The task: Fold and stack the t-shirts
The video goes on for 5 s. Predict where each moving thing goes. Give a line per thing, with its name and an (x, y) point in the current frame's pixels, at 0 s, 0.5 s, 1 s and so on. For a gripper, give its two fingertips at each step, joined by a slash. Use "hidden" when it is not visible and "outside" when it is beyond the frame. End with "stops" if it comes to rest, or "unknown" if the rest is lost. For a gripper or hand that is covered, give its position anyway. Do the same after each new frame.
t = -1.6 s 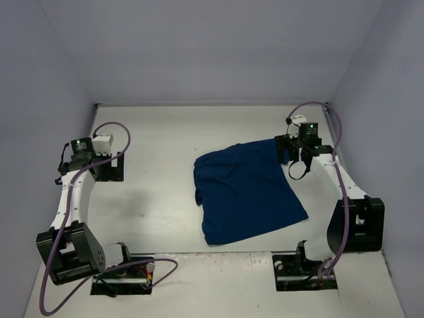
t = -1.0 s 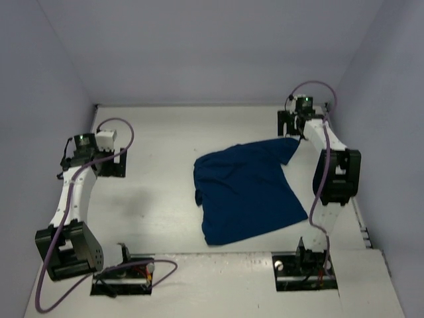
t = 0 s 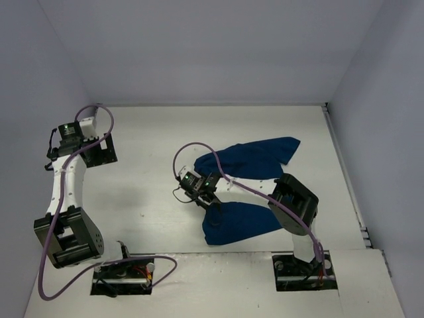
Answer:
blue t-shirt with cartoon print: (246, 189) (250, 184) (253, 179) (255, 176) (255, 176) (253, 176) (238, 180) (228, 181) (225, 179) (222, 176) (218, 172)
robot's left gripper: (90, 164)/(115, 158) (103, 159)/(128, 158) (180, 162)/(198, 174) (189, 170)/(210, 177) (194, 176)/(209, 187) (204, 182)/(205, 183) (169, 146)/(171, 147) (140, 149)/(142, 151) (162, 121)/(164, 122) (150, 95)/(170, 103) (177, 147)/(189, 152)
robot's right gripper: (208, 201)/(215, 192) (229, 165)/(231, 164) (270, 173)/(271, 172) (277, 154)/(278, 153) (276, 151)/(278, 151) (276, 150)/(277, 149) (296, 136)/(298, 134) (303, 165)/(305, 163) (265, 122)/(266, 121) (259, 112)/(272, 98) (271, 166)/(272, 164)

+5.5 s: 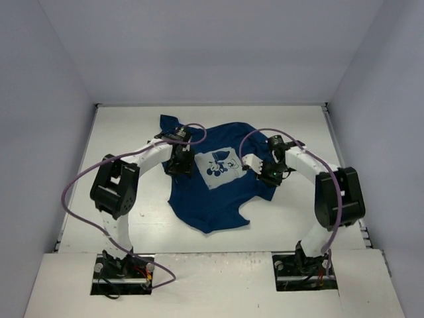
blue t-shirt with cartoon print: (217, 172) (200, 165) (193, 158) (191, 155) (191, 153) (191, 154) (191, 154) (196, 147) stops
robot's left gripper: (176, 176)/(188, 177) (146, 165)/(158, 165) (140, 137)/(154, 143) (138, 157)/(141, 182) (153, 194)/(146, 210) (152, 189)/(151, 191) (164, 180)/(163, 181) (160, 139)/(163, 149) (149, 134)/(156, 156) (158, 151)/(167, 165) (163, 153)/(165, 155)
robot's right gripper: (268, 187)/(268, 186) (265, 184)/(265, 183) (264, 170)/(265, 169) (258, 160)/(260, 152) (250, 168)/(252, 160) (252, 168)/(254, 162) (257, 169)/(259, 164) (258, 168)/(260, 163) (262, 171)/(264, 166) (268, 170)/(270, 165) (271, 171)/(273, 166)

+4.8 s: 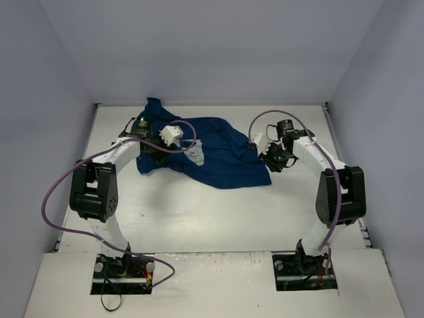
robot's left gripper: (161, 152)/(167, 159) (173, 152)/(174, 154) (197, 175)/(201, 194) (170, 169)/(172, 183) (162, 197)/(157, 211) (168, 191)/(164, 201) (169, 199)/(169, 202) (169, 199)/(169, 201) (168, 196)/(167, 197) (167, 193)/(166, 195) (165, 200)/(164, 201)
robot's right gripper: (271, 171)/(273, 166) (272, 171)/(274, 166) (272, 171)/(274, 166) (272, 171)/(274, 166) (271, 172)/(274, 167) (271, 172)/(274, 167) (236, 180)/(236, 173) (197, 192)/(198, 188) (196, 188)/(198, 183) (197, 200)/(197, 200) (194, 192)/(198, 187)

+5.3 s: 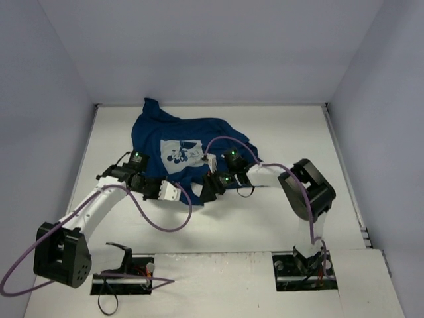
robot's left gripper: (167, 193)/(166, 195) (181, 164)/(181, 166) (169, 150)/(171, 152) (171, 141)/(171, 150) (183, 169)/(180, 175) (183, 163)/(179, 168) (183, 155)/(180, 161) (184, 161)/(181, 166) (183, 160)/(182, 163) (181, 153)/(180, 155) (169, 160)/(169, 161)
robot's right gripper: (198, 202)/(204, 196) (211, 171)/(215, 162) (208, 168)/(212, 159) (233, 167)/(237, 161) (265, 181)/(268, 174) (267, 183)/(270, 177) (268, 184)/(272, 177) (269, 184)/(273, 177) (270, 184)/(274, 177) (271, 183)/(273, 173) (261, 192)/(260, 183)

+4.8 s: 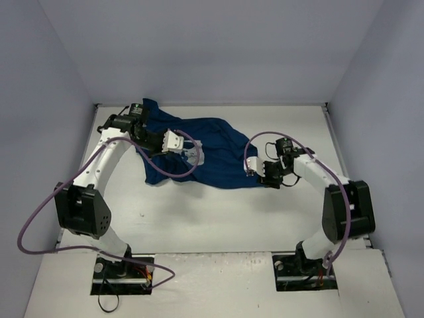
blue t-shirt with cartoon print: (196, 149) (196, 149) (196, 150) (195, 148) (201, 161) (196, 113) (190, 65) (202, 86) (209, 103) (203, 124) (205, 142)
robot's left gripper: (173, 153)/(172, 155) (167, 160)/(167, 162) (160, 157)/(160, 159) (151, 151)/(151, 152) (111, 129)/(114, 131) (131, 87)/(133, 88) outside (124, 40)/(126, 41) (133, 68)/(135, 69) (150, 128)/(151, 129) (154, 183)/(154, 185)
robot's right gripper: (264, 186)/(264, 177) (260, 192)/(258, 186) (261, 183)/(261, 182) (263, 170)/(263, 168) (281, 144)/(282, 143) (258, 88)/(259, 87) (270, 25)/(272, 24) (274, 41)/(276, 40) (263, 71)/(264, 70) (266, 115)/(266, 114) (274, 172)/(274, 171)

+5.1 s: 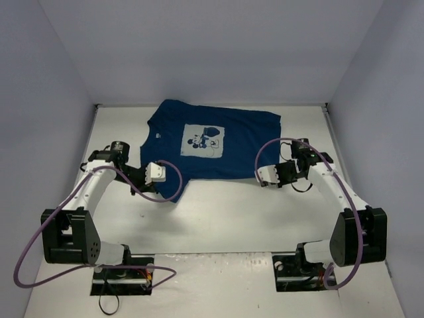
blue t-shirt with cartoon print: (205, 144) (212, 154) (210, 160) (210, 163) stops
robot's left gripper: (155, 189)/(154, 190) (152, 203)/(151, 205) (158, 212)/(157, 214) (159, 207)/(151, 223) (181, 206)/(178, 214) (178, 215)/(178, 223) (186, 208)/(187, 219) (185, 212)/(186, 219) (184, 209)/(185, 210) (174, 201)/(174, 203) (169, 176)/(172, 184)
robot's right gripper: (277, 177)/(277, 175) (285, 190)/(284, 189) (285, 189)/(280, 181) (280, 182)/(273, 164) (276, 183)/(275, 168) (287, 183)/(288, 168) (292, 188)/(293, 174) (294, 189)/(295, 175) (294, 187)/(295, 174) (292, 188)/(293, 175) (289, 187)/(289, 174)

